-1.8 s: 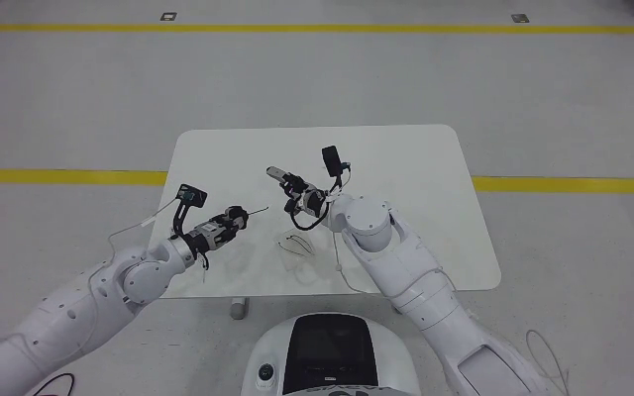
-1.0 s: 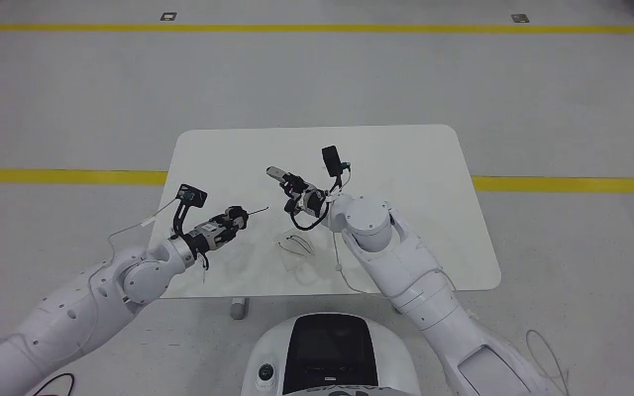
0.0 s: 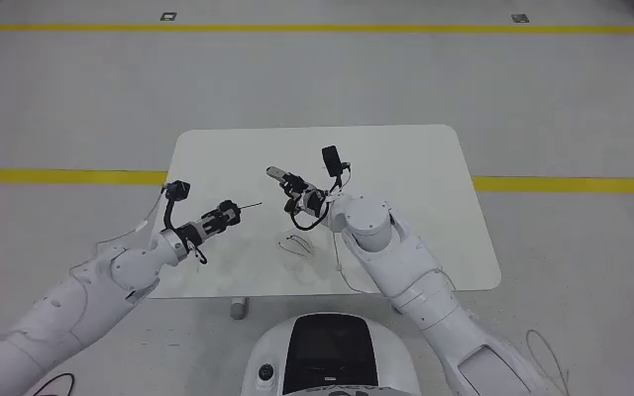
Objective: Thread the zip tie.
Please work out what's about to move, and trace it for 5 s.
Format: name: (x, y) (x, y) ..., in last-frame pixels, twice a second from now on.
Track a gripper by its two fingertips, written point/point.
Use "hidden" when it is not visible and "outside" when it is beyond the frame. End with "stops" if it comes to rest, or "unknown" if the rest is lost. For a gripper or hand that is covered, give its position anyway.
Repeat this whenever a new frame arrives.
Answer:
black zip tie: (244, 207) (237, 200) (233, 204) (232, 209) (231, 214) (238, 220) stops
robot's left gripper: (239, 208)/(240, 208) (228, 201)/(228, 201) (222, 206)/(222, 205) (220, 214)/(220, 214) (218, 216)/(218, 216) (227, 219)/(227, 218) stops
robot's right gripper: (267, 167)/(289, 202) (267, 167)/(289, 202) (268, 175)/(290, 207) (264, 203)/(276, 229) (275, 202)/(273, 232) (275, 198)/(270, 230) (272, 198)/(267, 226) (260, 214)/(260, 224) (258, 220)/(258, 223) stops

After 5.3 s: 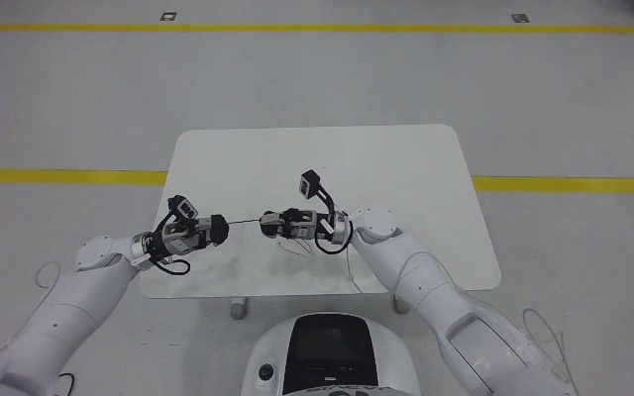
black zip tie: (243, 221) (246, 221) (235, 234) (236, 234) (238, 239) (240, 238) stops
robot's left gripper: (228, 225)/(225, 221) (232, 242)/(205, 206) (249, 248)/(223, 217) (246, 247)/(223, 217) (255, 253)/(226, 221) (256, 253)/(224, 219) (258, 249)/(238, 220) (261, 245)/(255, 232) (262, 242)/(259, 236) stops
robot's right gripper: (259, 220)/(259, 221) (262, 219)/(262, 220) (250, 231)/(250, 232) (252, 232)/(252, 233) (254, 236)/(254, 237) (256, 237)/(256, 237) (256, 237)/(256, 237) (262, 237)/(262, 238) (262, 240)/(262, 241) stops

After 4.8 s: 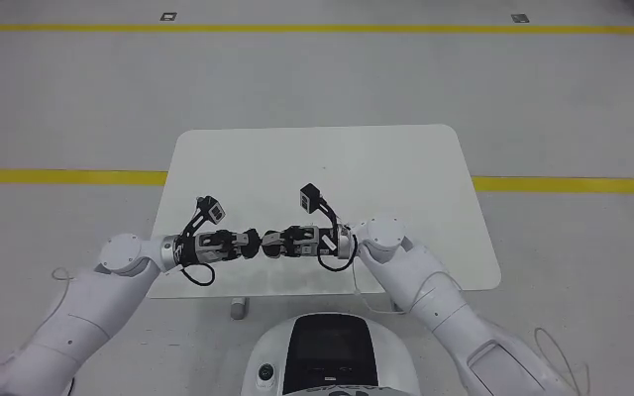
black zip tie: (243, 242) (243, 241) (244, 240) (241, 227) (235, 219) (225, 217) (225, 218) (225, 219) (229, 221) (233, 223) (234, 222)
robot's left gripper: (261, 240)/(261, 239) (261, 239)/(261, 239) (261, 239)/(261, 239) (259, 222)/(259, 222) (251, 213)/(251, 212) (242, 212)/(241, 211) (241, 213)/(241, 213) (241, 213)/(241, 213) (245, 214)/(245, 214) (250, 219)/(250, 219) (250, 216)/(250, 216)
robot's right gripper: (260, 242)/(260, 242) (261, 240)/(261, 241) (279, 214)/(280, 243) stops

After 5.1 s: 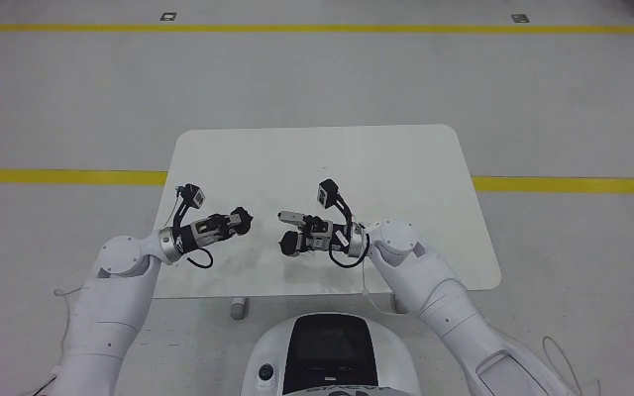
black zip tie: (234, 222) (234, 221) (236, 218) (221, 221) stops
robot's left gripper: (251, 216)/(250, 216) (250, 215)/(250, 215) (252, 212)/(252, 212) (234, 216)/(234, 215) stops
robot's right gripper: (281, 213)/(282, 245) (281, 213)/(282, 245) (281, 213)/(282, 245) (281, 213)/(282, 245) (274, 217)/(306, 233) (271, 253)/(317, 244) (274, 247)/(317, 217) (273, 254)/(313, 220) (275, 260)/(310, 222) (274, 262)/(305, 225) (289, 251)/(290, 250)

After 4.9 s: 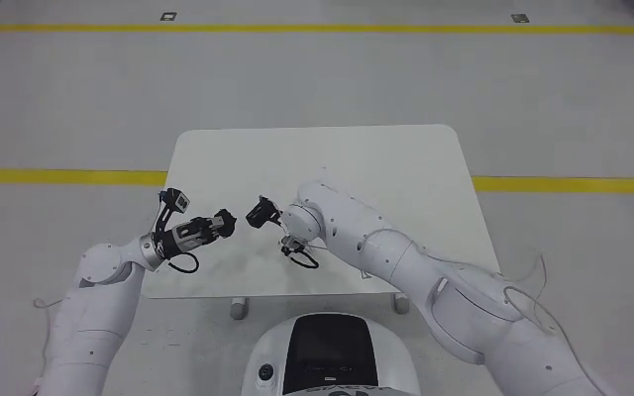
black zip tie: (290, 250) (290, 250) (290, 250) (290, 250) (290, 250) hidden hidden hidden hidden (283, 232) (280, 220)
robot's right gripper: (287, 252)/(293, 244) (295, 256)/(295, 256) (295, 259)/(296, 257) (294, 260)/(297, 254) (291, 264)/(298, 251) (293, 262)/(298, 253) (294, 258)/(295, 258) (293, 252)/(293, 252) (293, 245)/(293, 245) (290, 234)/(290, 233) (285, 221)/(285, 220)

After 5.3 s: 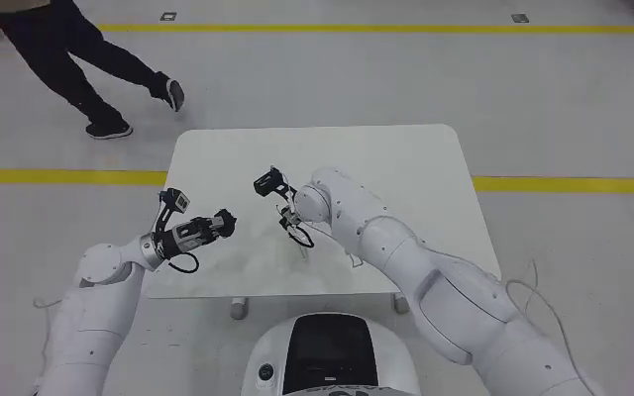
black zip tie: (280, 218) (278, 204) (275, 202) (272, 209) (256, 208) (250, 206) (245, 208) (239, 212) (235, 216) stops
robot's right gripper: (285, 221)/(285, 220) (275, 193)/(276, 192) (272, 206)/(272, 206) (268, 213)/(268, 213) (252, 209)/(252, 209) (247, 205)/(248, 205) (241, 207)/(242, 206) (238, 210)/(238, 209) (233, 212)/(234, 211) stops

